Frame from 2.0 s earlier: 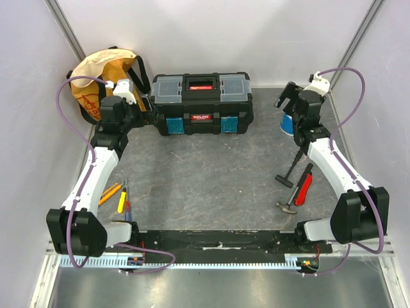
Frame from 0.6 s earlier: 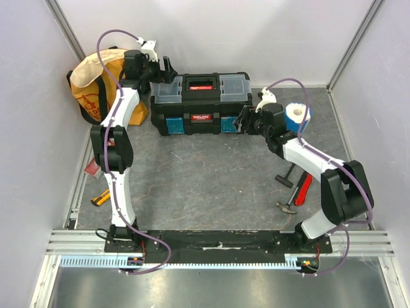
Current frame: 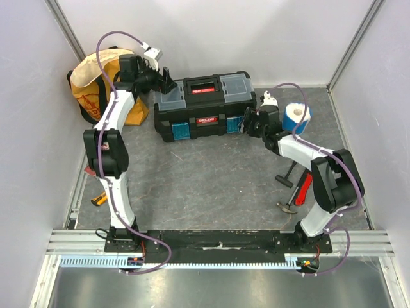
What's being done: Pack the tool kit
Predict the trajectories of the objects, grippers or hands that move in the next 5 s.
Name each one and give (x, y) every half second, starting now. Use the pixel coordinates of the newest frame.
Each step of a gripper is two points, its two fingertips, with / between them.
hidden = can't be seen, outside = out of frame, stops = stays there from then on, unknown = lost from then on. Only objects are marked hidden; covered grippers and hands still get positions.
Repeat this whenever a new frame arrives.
black toolbox with blue latches: (205, 107) (213, 110) (211, 111) (206, 111) (200, 112) (197, 112) stops
robot's left gripper: (165, 79)/(177, 85) (173, 103)/(184, 109) (168, 92)/(184, 94) (178, 108)/(190, 106) (171, 113)/(182, 110) (169, 122)/(182, 118) (171, 124)/(182, 119) (171, 124)/(181, 119) stops
robot's right gripper: (240, 125)/(253, 128) (246, 119)/(260, 124) (245, 104)/(261, 112) (228, 111)/(239, 118) (221, 114)/(226, 118) (224, 118)/(235, 127) (220, 128)/(229, 135) (217, 132)/(223, 140) (216, 132)/(217, 142) stops

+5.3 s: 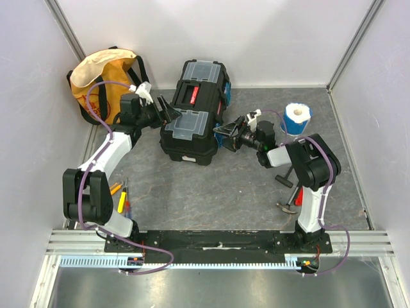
robot's left gripper: (170, 121)/(182, 116) (171, 120)/(184, 116) (171, 119)/(187, 115) (173, 119)/(188, 116) (173, 119)/(188, 115) (173, 115)/(189, 111) (171, 113)/(188, 109) (174, 112)/(190, 109) stops

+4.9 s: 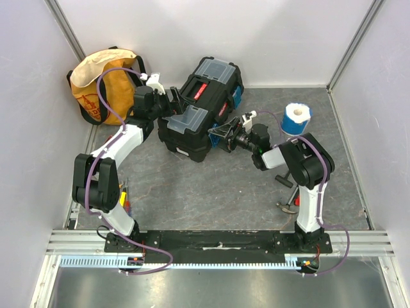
black toolbox with blue latches: (201, 109) (201, 109) (202, 109) (205, 110) (205, 111) (204, 113) (203, 116) (205, 119) (206, 121) (212, 124) (219, 126)
robot's left gripper: (175, 110)/(190, 108) (175, 109)/(191, 108) (176, 110)/(192, 108) (179, 110)/(195, 108) (178, 109)/(194, 106) (179, 112)/(195, 108) (175, 118)/(191, 115) (176, 119)/(192, 117) (176, 119)/(192, 117) (186, 123)/(200, 121) (189, 124)/(203, 123)
robot's right gripper: (208, 133)/(212, 142) (209, 134)/(215, 143) (211, 134)/(217, 143) (216, 133)/(219, 142) (218, 133)/(220, 142) (216, 134)/(222, 141) (214, 142)/(223, 146) (213, 144)/(221, 148) (213, 144)/(220, 148) (221, 156)/(232, 156) (226, 154)/(240, 155)

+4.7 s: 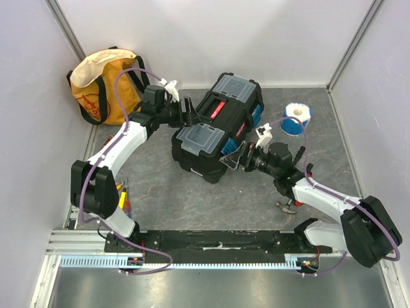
black toolbox with blue latches: (217, 127) (220, 123) (221, 118) (221, 118) (221, 118) (207, 121) (194, 131) stops
robot's left gripper: (188, 123)/(202, 122) (191, 124)/(204, 123) (194, 127)/(206, 126) (187, 118)/(204, 117) (192, 108)/(207, 106) (191, 110)/(203, 108) (172, 121)/(187, 118) (167, 97)/(183, 94) (173, 98)/(188, 95) (175, 95)/(189, 92) (179, 95)/(191, 92)
robot's right gripper: (222, 158)/(234, 158) (234, 146)/(249, 149) (257, 145)/(273, 153) (257, 117)/(275, 126) (236, 107)/(250, 112) (226, 109)/(234, 112) (206, 128)/(222, 133) (235, 105)/(249, 113) (225, 109)/(231, 117) (224, 111)/(228, 120) (222, 110)/(224, 118)

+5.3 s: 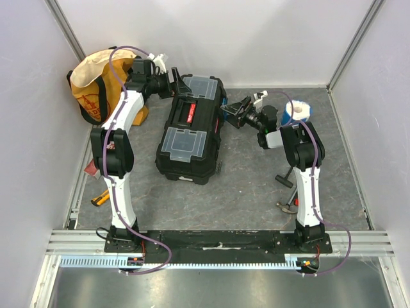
robot's right gripper: (221, 109)/(223, 117) (219, 107)/(222, 115) (218, 106)/(221, 115) (218, 105)/(224, 114) (219, 102)/(228, 111) (216, 101)/(223, 109) (215, 101)/(217, 109) (215, 103)/(216, 110) (215, 102)/(217, 110) (216, 102)/(219, 111) (216, 102)/(221, 111)

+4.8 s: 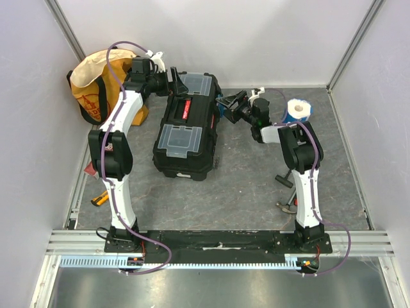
robot's right gripper: (216, 102)/(220, 111) (216, 102)/(220, 112) (215, 103)/(216, 111) (215, 103)/(218, 112) (216, 102)/(222, 110) (220, 100)/(222, 110) (220, 101)/(220, 112) (221, 110)/(224, 116) (222, 110)/(227, 116) (222, 104)/(232, 107) (237, 107)/(249, 112)

